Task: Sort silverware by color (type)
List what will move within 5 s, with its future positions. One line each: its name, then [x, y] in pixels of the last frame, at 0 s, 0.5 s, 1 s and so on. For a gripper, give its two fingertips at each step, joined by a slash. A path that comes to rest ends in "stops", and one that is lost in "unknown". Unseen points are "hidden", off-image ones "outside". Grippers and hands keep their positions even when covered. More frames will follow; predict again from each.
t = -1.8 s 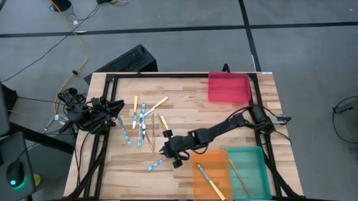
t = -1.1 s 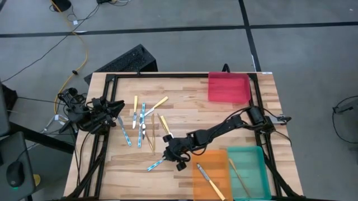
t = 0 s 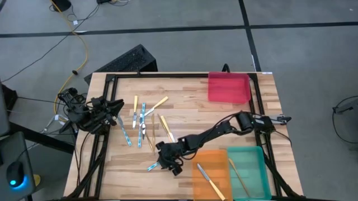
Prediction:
blue-handled knife: [163, 160] [162, 159] [162, 159] [162, 158] [161, 150] [167, 142] [183, 126] [204, 106] [219, 90] [229, 88] [232, 87]
robot's right gripper: [161, 170]/[156, 163] [160, 166]/[156, 159] [162, 161]/[160, 156] [162, 157]/[162, 156] [160, 149]/[160, 149] [163, 144]/[163, 144] [179, 125]/[179, 125] [202, 102]/[202, 101] [217, 91]/[217, 91] [224, 85]/[224, 85] [228, 85]/[228, 85]

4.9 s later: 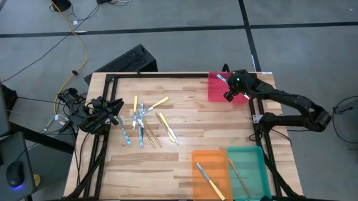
blue-handled knife: [233, 87] [229, 88] [226, 90] stops
robot's left gripper: [122, 99]/[124, 101] [122, 99]/[123, 101] [122, 99]/[124, 101] [121, 98]/[123, 100] [122, 98]/[123, 100] [125, 106]/[125, 108] [130, 121]/[131, 121] [120, 127]/[120, 127] [122, 129]/[122, 129] [123, 136]/[123, 136] [123, 140]/[123, 140]
robot's right gripper: [228, 84]/[228, 84] [223, 84]/[223, 83] [222, 88]/[222, 88] [222, 90]/[224, 88] [221, 87]/[223, 83] [215, 84]/[217, 79] [209, 101]/[210, 96] [202, 111]/[204, 105] [200, 118]/[201, 112] stops

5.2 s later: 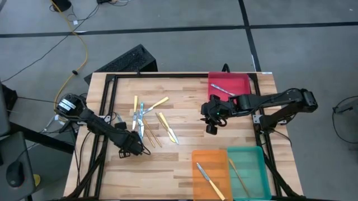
blue-handled knife: [124, 131] [134, 126] [142, 123] [142, 123] [142, 123] [142, 123] [143, 123] [145, 123] [150, 115] [157, 115] [163, 118]
blue-handled knife: [142, 119] [145, 119] [152, 115] stops
blue-handled knife: [140, 130] [145, 124] [152, 117] stops
gold knife: [152, 132] hidden hidden [159, 132] stops
gold knife: [147, 133] hidden [159, 136] stops
robot's left gripper: [126, 139]/[126, 139] [138, 131]/[138, 131] [163, 137]/[163, 137] [157, 118]/[157, 120] [148, 121]/[148, 126] [147, 124]/[146, 129] [147, 126]/[147, 127] [151, 122]/[151, 122] [155, 107]/[155, 107] [159, 112]/[159, 113] [164, 113]/[163, 113]
robot's right gripper: [200, 120]/[201, 115] [199, 120]/[200, 114] [198, 120]/[199, 114] [198, 120]/[199, 114] [198, 120]/[199, 114] [198, 120]/[199, 114] [198, 120]/[199, 114] [197, 122]/[198, 117] [181, 119]/[181, 112] [164, 120]/[165, 113] [164, 123]/[164, 113]

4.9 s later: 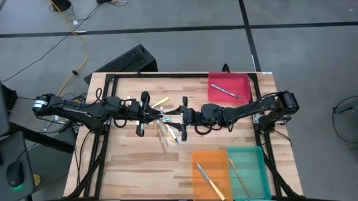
blue-handled knife: [163, 118] [162, 117] [163, 116] [164, 116] [167, 113] [174, 102] [194, 84] [214, 78] [226, 79] [231, 85] [230, 88]
robot's left gripper: [164, 113]/[164, 114] [163, 112]/[163, 113] [167, 114]/[167, 115] [167, 114]/[167, 115] [168, 108]/[168, 111] [167, 103]/[168, 107] [167, 109]/[168, 113] [167, 110]/[168, 114] [166, 111]/[167, 115] [165, 112]/[166, 116] [164, 108]/[166, 112]
robot's right gripper: [164, 123]/[164, 114] [163, 123]/[164, 112] [164, 123]/[165, 112] [165, 117]/[165, 116] [166, 113]/[166, 113] [172, 103]/[173, 103] [194, 86]/[195, 86] [223, 76]/[223, 75] [227, 81]/[227, 81] [234, 89]/[235, 89] [230, 89]/[231, 89]

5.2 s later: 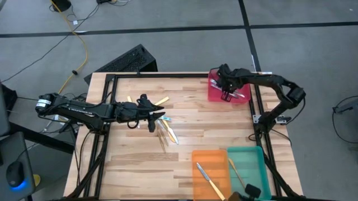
robot's left gripper: [164, 108]/[166, 112] [164, 108]/[166, 112] [164, 108]/[166, 112] [164, 108]/[166, 112] [163, 110]/[164, 114] [159, 115]/[160, 119] [158, 117]/[158, 121] [162, 129]/[161, 133] [161, 137]/[159, 141] [161, 141]/[160, 144] [162, 143]/[162, 143]
robot's right gripper: [228, 90]/[228, 89] [229, 90]/[229, 89] [227, 89]/[228, 88] [226, 91]/[228, 87] [223, 89]/[225, 84] [220, 94]/[223, 89] [217, 111]/[219, 105] [214, 124]/[215, 118] [212, 126]/[213, 120] stops

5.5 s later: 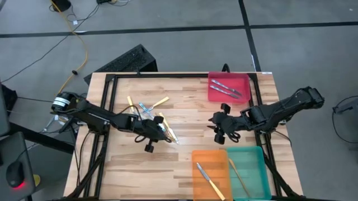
gold knife: [164, 136] [168, 132] [168, 127] [165, 127] [168, 126] stops
robot's left gripper: [167, 138]/[167, 138] [170, 131]/[170, 131] [169, 127]/[169, 128] [166, 126]/[166, 127] [171, 126]/[171, 126] stops
robot's right gripper: [207, 127]/[208, 121] [205, 127]/[207, 121] [202, 130]/[204, 124] [198, 129]/[200, 122] [185, 127]/[187, 120] [172, 132]/[173, 124] [168, 132]/[169, 125] [163, 134]/[163, 127] [165, 134]/[165, 126] [168, 128]/[168, 125] [168, 125]/[168, 124]

